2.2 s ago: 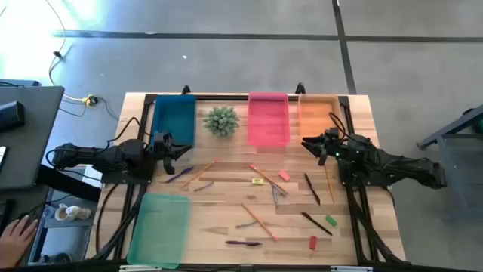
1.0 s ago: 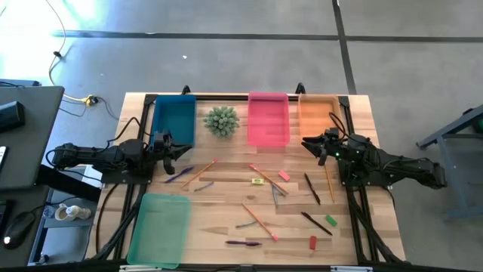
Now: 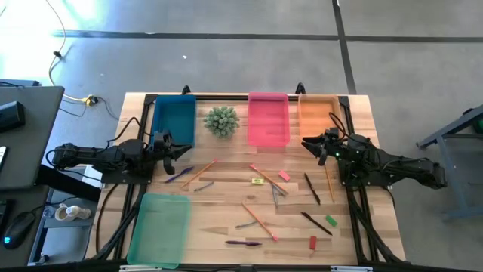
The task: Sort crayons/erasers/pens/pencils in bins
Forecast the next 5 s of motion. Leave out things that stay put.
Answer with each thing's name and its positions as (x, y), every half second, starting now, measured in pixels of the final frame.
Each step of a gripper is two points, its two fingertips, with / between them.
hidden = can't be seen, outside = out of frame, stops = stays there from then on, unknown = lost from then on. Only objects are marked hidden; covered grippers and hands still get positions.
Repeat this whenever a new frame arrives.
robot's right gripper: (301, 143)/(302, 139) (301, 143)/(302, 139) (301, 143)/(302, 139) (304, 139)/(303, 137) (320, 141)/(322, 139) (319, 162)/(324, 160) (319, 178)/(324, 175) (315, 188)/(323, 183) (311, 197)/(318, 191) (312, 196)/(319, 191) (316, 195)/(320, 193)

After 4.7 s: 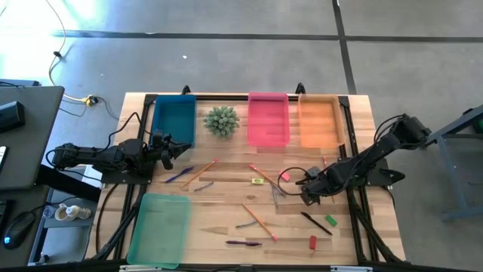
black pen: (312, 189) (315, 188) (315, 187) (301, 185) (290, 168) (296, 138) (322, 110) (323, 115) (319, 117) (317, 120) (315, 123)
robot's left gripper: (191, 145)/(191, 146) (191, 145)/(191, 146) (191, 145)/(191, 146) (191, 145)/(191, 146) (191, 145)/(191, 146) (192, 146)/(192, 147) (190, 138)/(190, 141) (179, 121)/(180, 125) (196, 130)/(199, 135) (206, 146)/(209, 151) (210, 159)/(213, 164)
robot's right gripper: (313, 197)/(320, 192) (318, 194)/(319, 193) (318, 194)/(319, 194) (305, 196)/(306, 195) (289, 177)/(290, 177) (293, 142)/(294, 142) (322, 119)/(323, 119) (324, 122)/(324, 122) (319, 123)/(320, 123) (319, 128)/(319, 127) (317, 129)/(320, 127)

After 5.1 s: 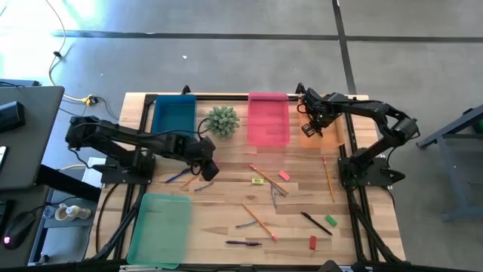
orange pencil with pink cap: (199, 173) (199, 173) (199, 173) (199, 173) (199, 173) (195, 163) (188, 144) (180, 125) (177, 122) stops
robot's left gripper: (211, 160)/(214, 164) (215, 160)/(219, 163) (214, 157)/(218, 160) (211, 160)/(215, 163) (212, 161)/(213, 162) (218, 160)/(219, 160) (209, 142)/(209, 142) (186, 108)/(186, 108) (179, 102)/(179, 102) (183, 104)/(184, 104) (184, 106)/(186, 108)
robot's right gripper: (317, 129)/(321, 126) (314, 120)/(318, 116) (310, 109)/(314, 106) (310, 109)/(314, 106) (311, 111)/(315, 108) (313, 109)/(317, 106) (315, 105)/(319, 102) (307, 110)/(311, 107) (292, 118)/(296, 115) (284, 127)/(287, 124) (281, 143)/(285, 139)

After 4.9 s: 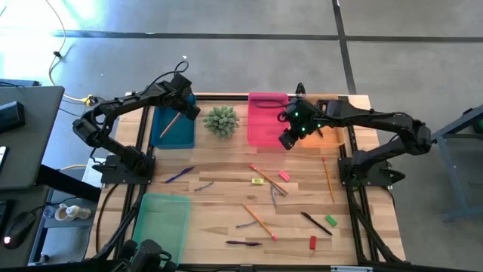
robot's left gripper: (184, 106)/(186, 107) (182, 106)/(187, 108) (182, 103)/(187, 106) (189, 108)/(193, 112) (192, 111)/(195, 116) stops
robot's right gripper: (281, 140)/(285, 137) (280, 147)/(284, 144) (281, 155)/(288, 151) (283, 169)/(290, 162) (283, 177)/(290, 169) (281, 178)/(287, 171) (282, 181)/(286, 175) (284, 177)/(286, 175) (284, 177)/(286, 174) (271, 163)/(273, 161) (260, 132)/(262, 130)

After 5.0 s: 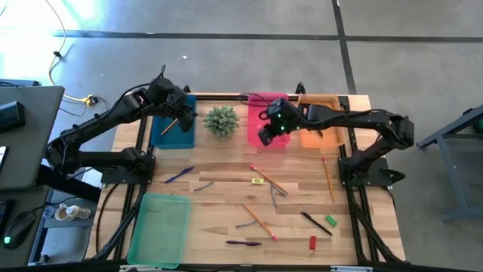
robot's left gripper: (193, 110)/(197, 114) (195, 122)/(198, 126) (189, 134)/(193, 138) (182, 147)/(186, 151) (175, 160)/(180, 164) (175, 163)/(180, 167) (175, 167)/(179, 172) (182, 167)/(187, 172) (183, 166)/(187, 171) stops
robot's right gripper: (260, 132)/(262, 130) (263, 120)/(265, 118) (264, 127)/(266, 125) (265, 129)/(267, 127) (264, 131)/(267, 127) (263, 127)/(268, 122) (256, 116)/(262, 110) stops

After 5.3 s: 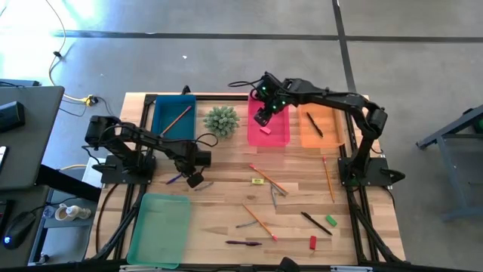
blue-violet pen: (180, 175) (191, 175) (208, 162) (223, 146) (227, 137) (231, 128) (235, 119) (235, 120) (240, 121) (251, 119) hidden
robot's left gripper: (185, 170)/(186, 171) (196, 171)/(197, 172) (211, 157)/(212, 158) (226, 139)/(227, 140) (233, 123)/(234, 124) (235, 113)/(235, 114) (234, 111)/(235, 112) (235, 113)/(235, 114) (233, 109)/(235, 115) (232, 111)/(235, 118) (231, 113)/(234, 120)
robot's right gripper: (260, 116)/(264, 110) (261, 117)/(266, 110) (257, 130)/(259, 123) (252, 137)/(254, 130) (243, 131)/(244, 123) (233, 128)/(235, 120) (233, 123)/(234, 121) (235, 124)/(235, 124) (238, 126)/(238, 125) (253, 116)/(253, 116) (277, 109)/(277, 108)

